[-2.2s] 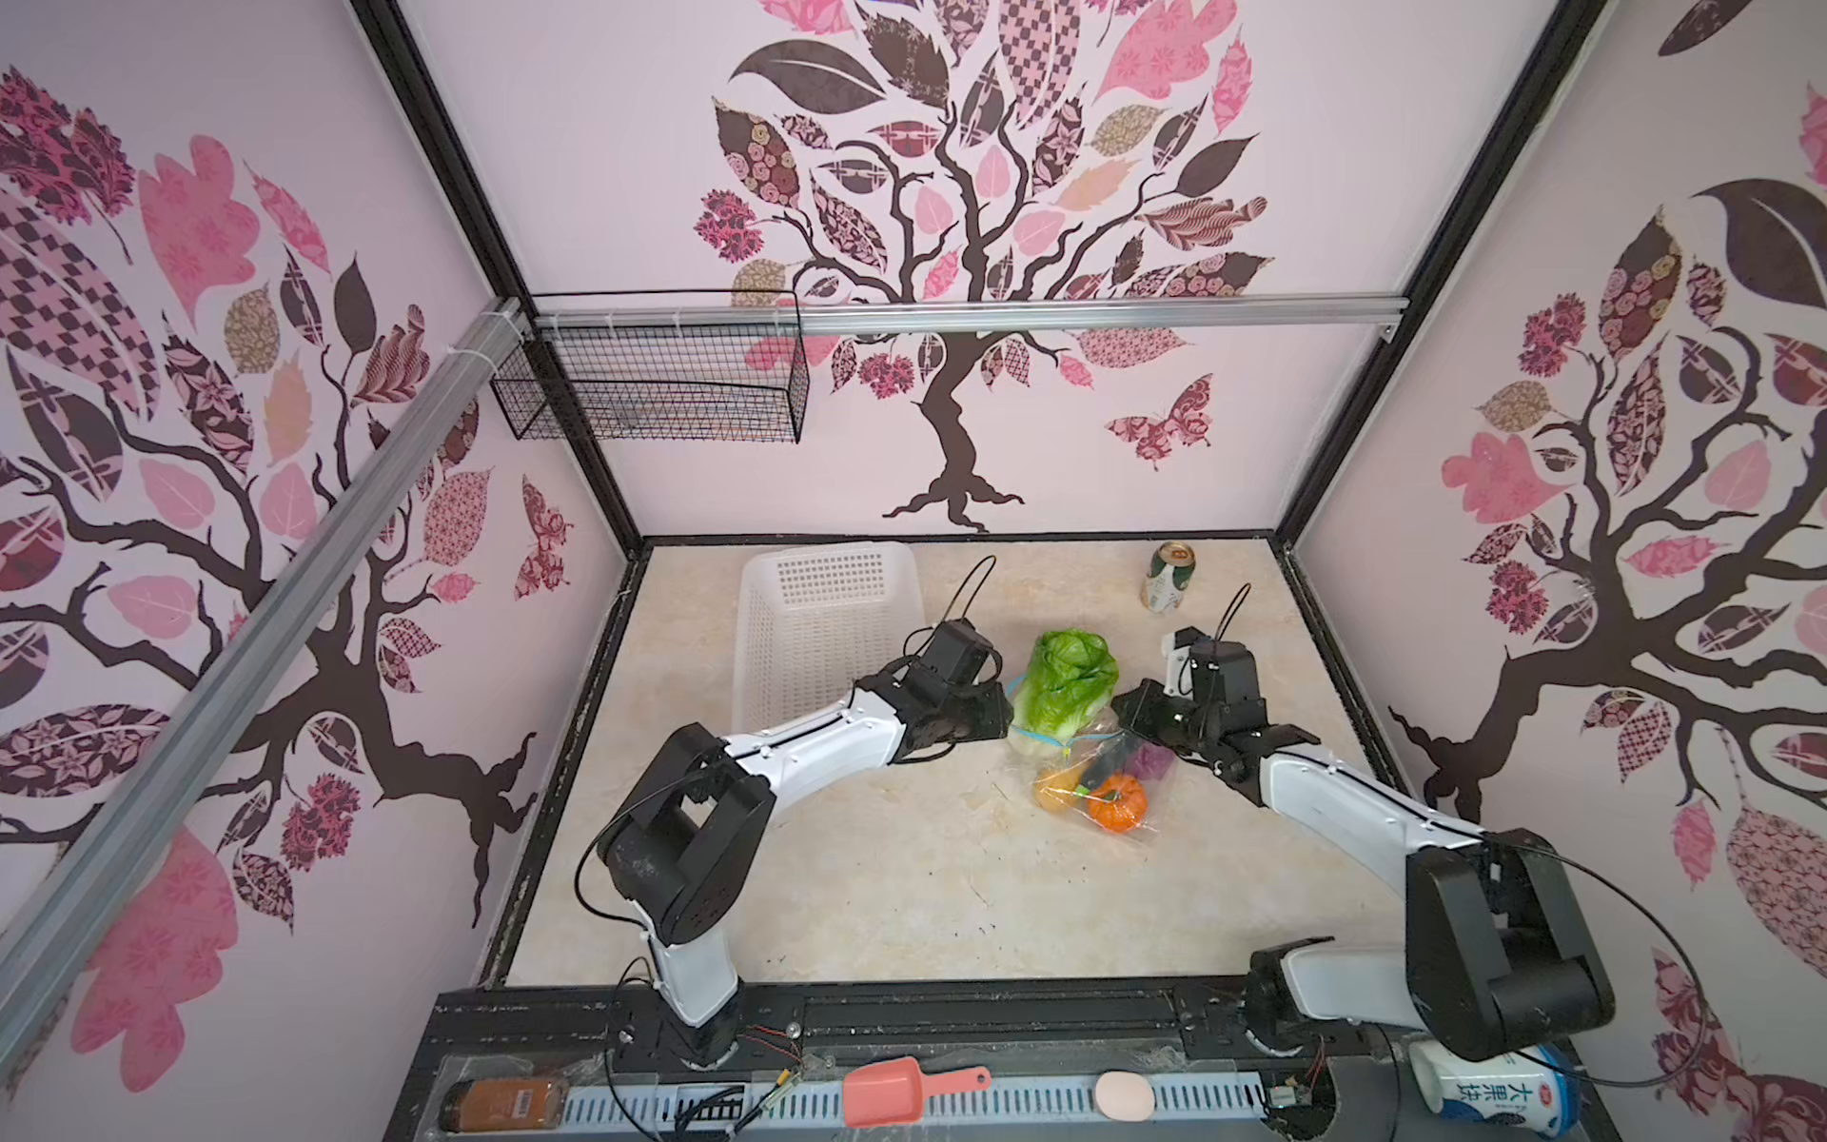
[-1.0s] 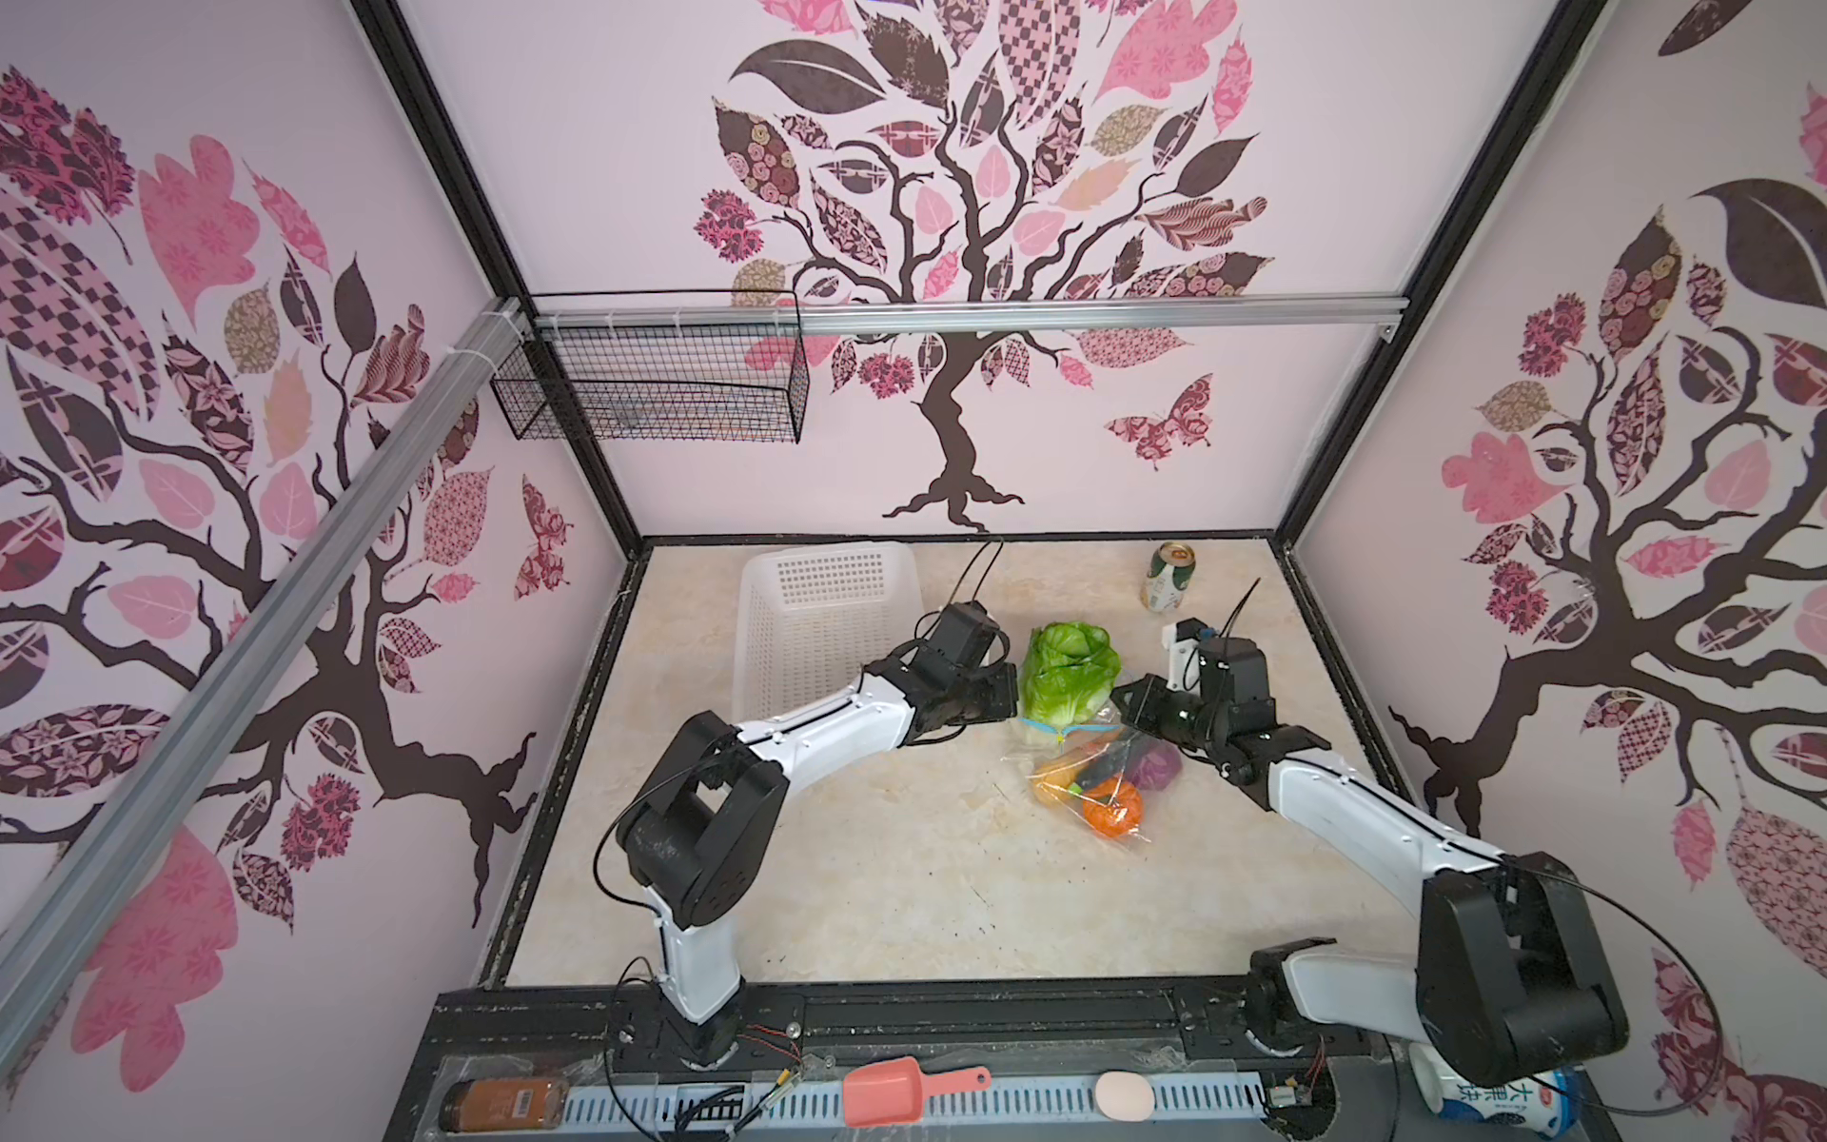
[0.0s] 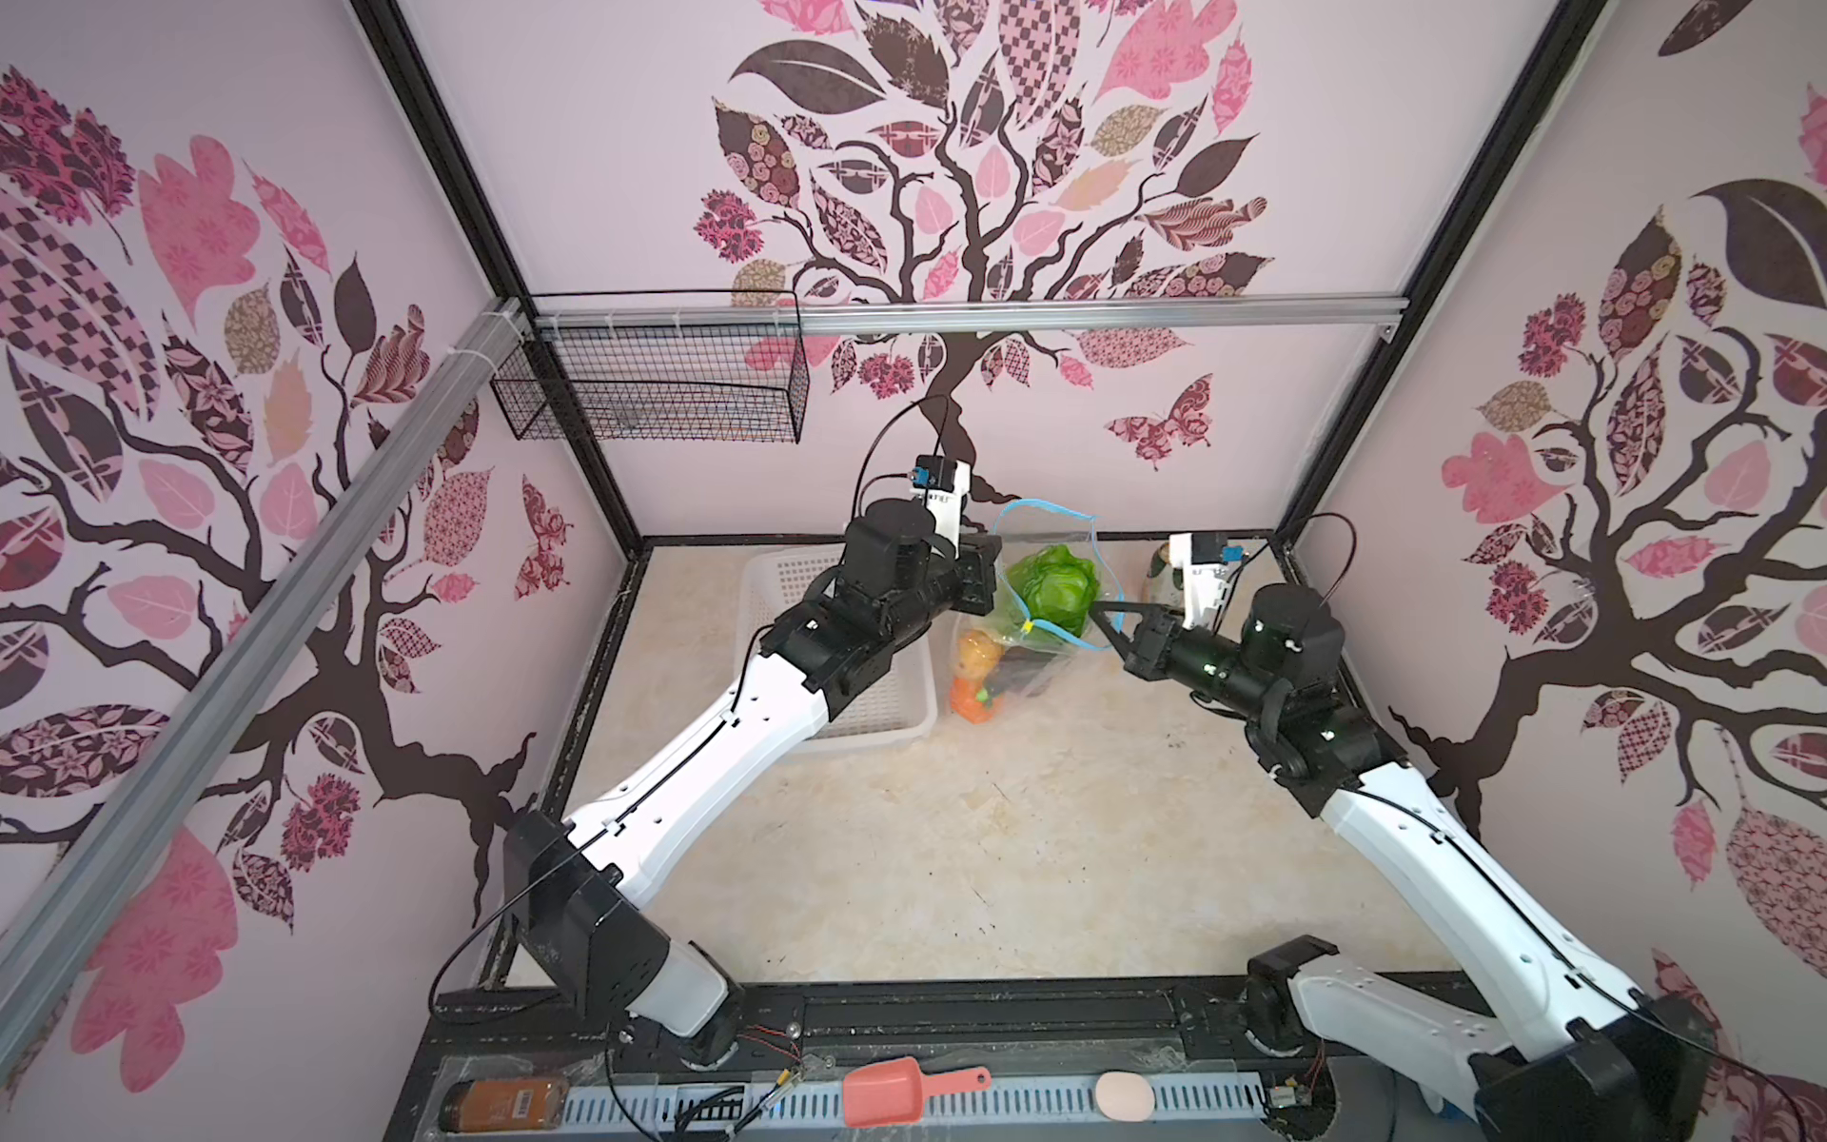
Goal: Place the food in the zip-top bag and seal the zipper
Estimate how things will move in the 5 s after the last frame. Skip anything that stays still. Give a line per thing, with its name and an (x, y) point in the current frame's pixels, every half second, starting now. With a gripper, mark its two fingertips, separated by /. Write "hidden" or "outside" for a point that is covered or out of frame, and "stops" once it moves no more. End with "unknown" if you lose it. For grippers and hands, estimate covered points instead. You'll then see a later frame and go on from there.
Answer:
clear zip-top bag of vegetables: (1019, 614) (1028, 671) (1033, 679) (1028, 682) (1026, 676) (1023, 667) (1022, 662) (1022, 662) (1022, 662) (1025, 669) (1025, 679)
green lettuce: (1051, 594) (1062, 637) (1070, 668) (1070, 665) (1062, 665) stops
robot's left gripper: (996, 543)/(998, 543) (1031, 584)/(1032, 584) (1044, 588)/(1046, 589) (1045, 592)/(1047, 593) (1025, 582)/(1058, 598) (968, 559)/(992, 570) (1000, 590)/(1011, 599) (1010, 602)/(1014, 605) (1014, 609)/(1015, 609) stops
robot's right gripper: (1091, 608)/(1092, 608) (1070, 640)/(1105, 633) (1079, 628)/(1111, 602) (1046, 681)/(1059, 667) (1046, 669)/(1046, 669) (1030, 620)/(1030, 620) (1024, 611)/(1024, 611) (1024, 612)/(1024, 612) (1017, 616)/(1033, 602) (1018, 617)/(1031, 584) (1013, 625)/(1016, 597)

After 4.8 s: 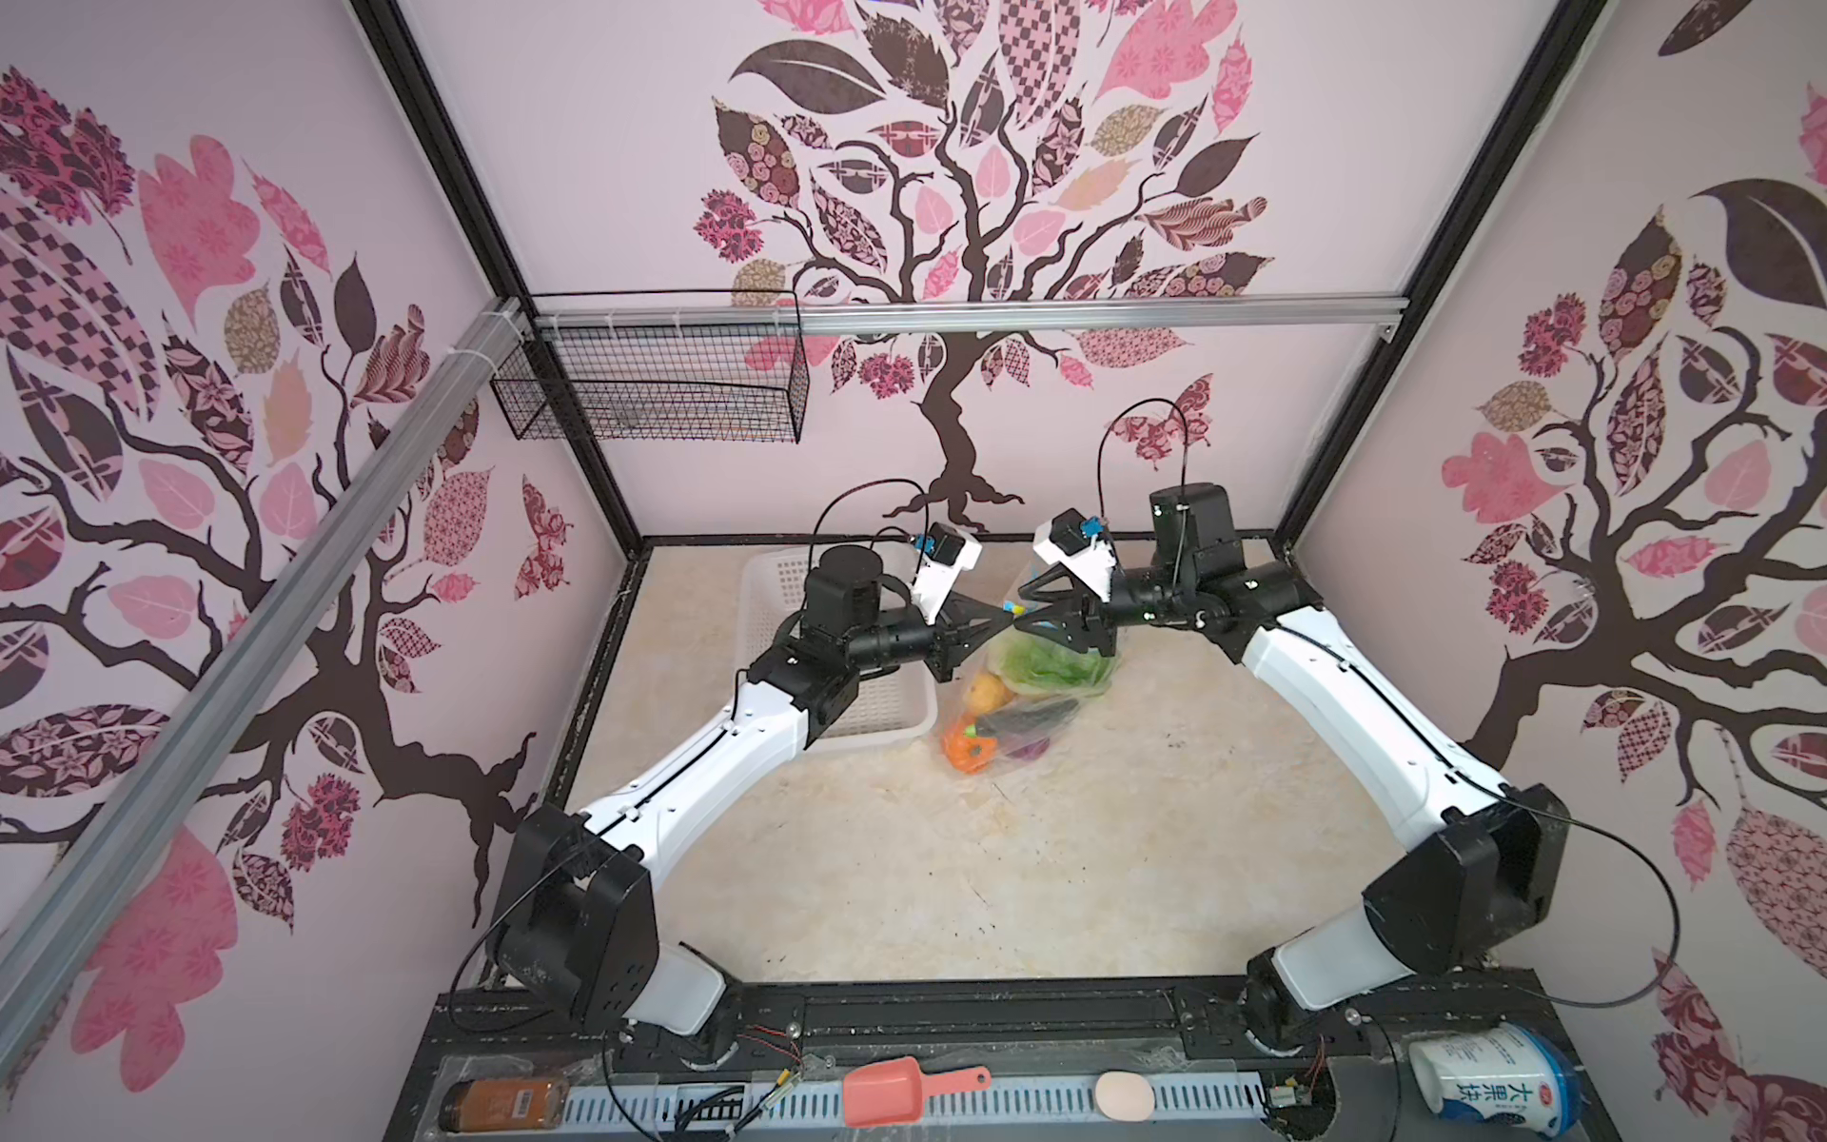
clear zip-top bag of vegetables: (1025, 677) (1025, 682) (1025, 682) (1020, 682) (1019, 675) (1016, 666) (1012, 657) (1008, 648) (1012, 642) (1044, 649) (1063, 654)
green lettuce: (1053, 660) (1051, 660) (1048, 660) (1048, 657) (1053, 662) (1042, 655) (1029, 647) (1016, 640) (1029, 628) (1074, 639) (1097, 650)
robot's left gripper: (1011, 617)/(1012, 619) (1011, 621)/(1013, 622) (1008, 619)/(1009, 620) (994, 600)/(996, 601) (984, 577)/(985, 577) (983, 538)/(985, 539) (942, 518)/(943, 518) (943, 523)/(944, 523) (882, 522)/(942, 518) (802, 512)/(872, 493) (726, 577)/(794, 548)
robot's right gripper: (1015, 624)/(1021, 596) (1011, 624)/(1011, 611) (1014, 617)/(1014, 612) (1018, 608)/(1019, 603) (1039, 609)/(1041, 604) (1065, 598)/(1067, 594) (1086, 626)/(1089, 622) (1099, 634)/(1103, 631) (1097, 623)/(1101, 620) (1138, 646)/(1142, 646) (1141, 657)/(1194, 663)

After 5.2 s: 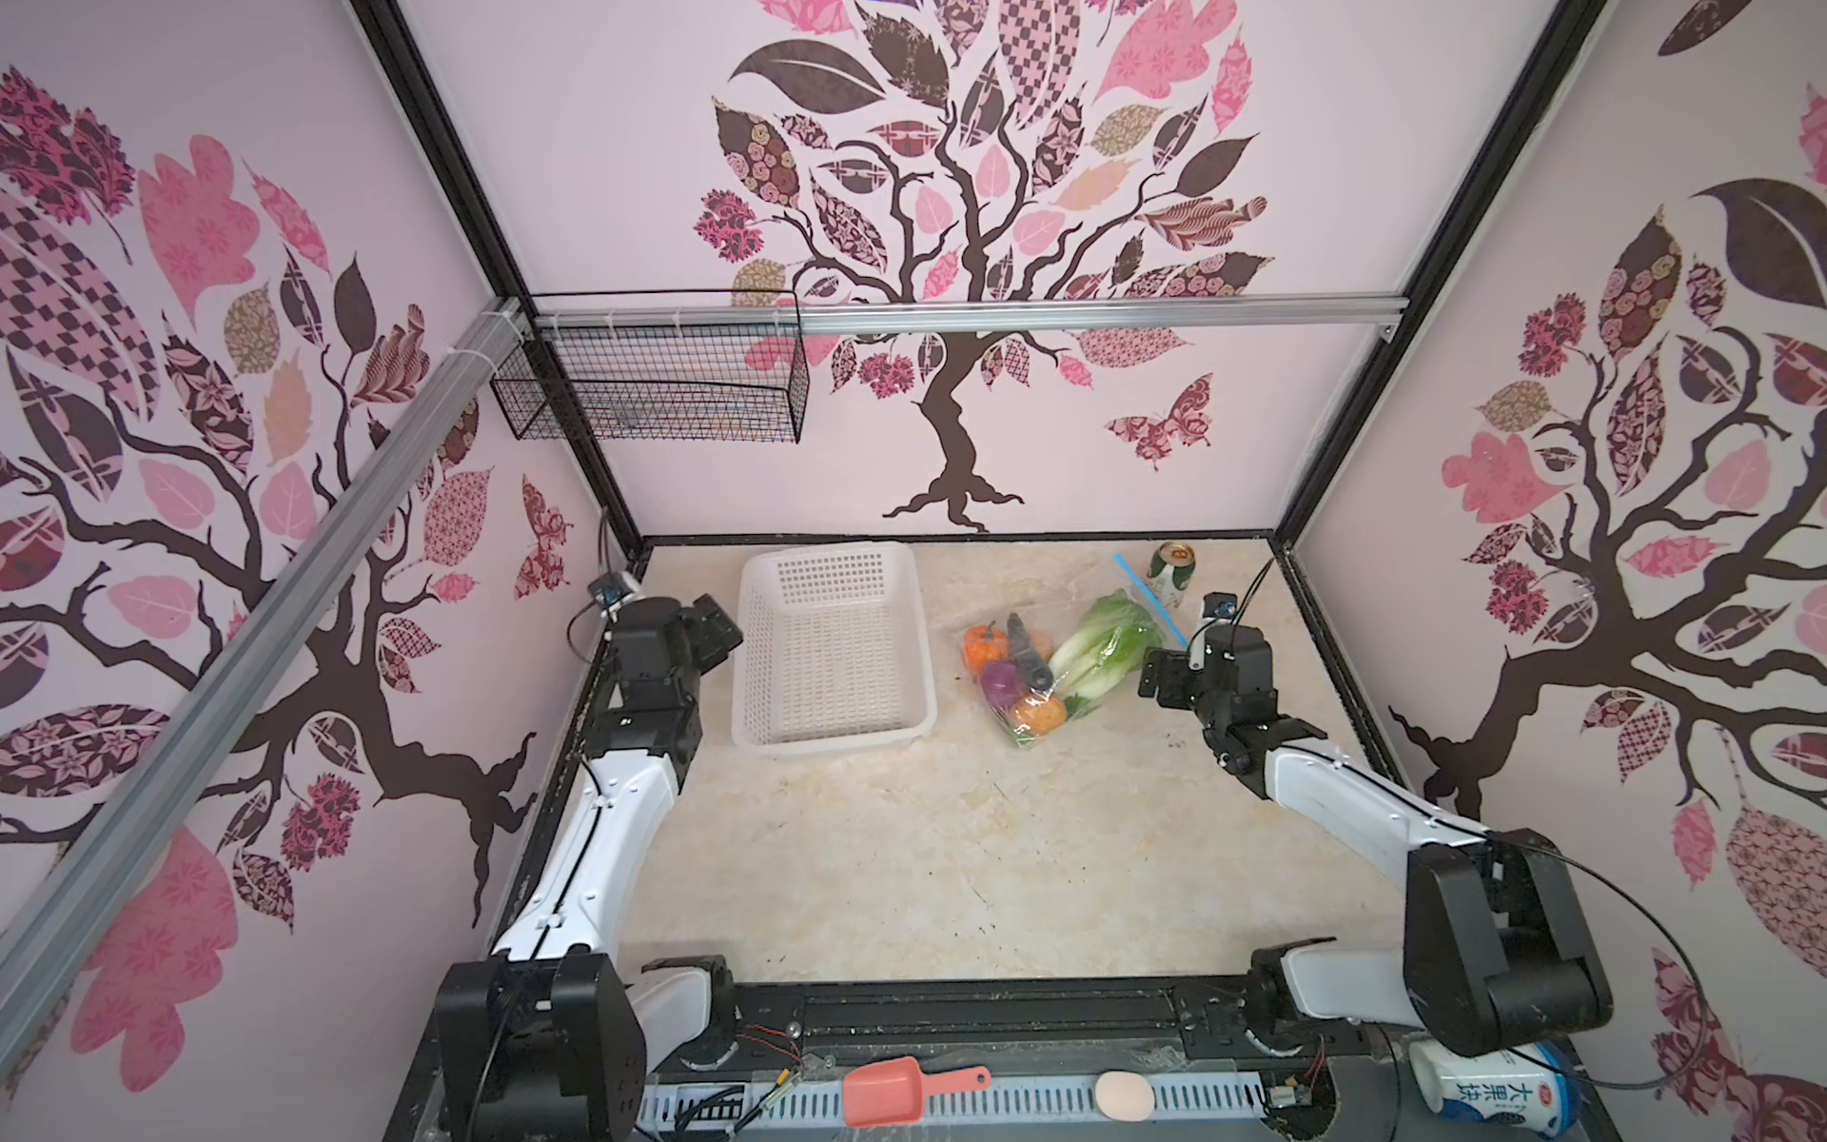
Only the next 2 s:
white plastic basket: (831, 648) (835, 648) (850, 648) (862, 646) (868, 645)
robot's left gripper: (652, 643)/(716, 602) (617, 720)/(685, 686) (675, 699)/(741, 685) (701, 693)/(768, 684) (696, 687)/(764, 677)
robot's right gripper: (1148, 653)/(1215, 660) (1181, 686)/(1253, 699) (1154, 680)/(1222, 684) stops

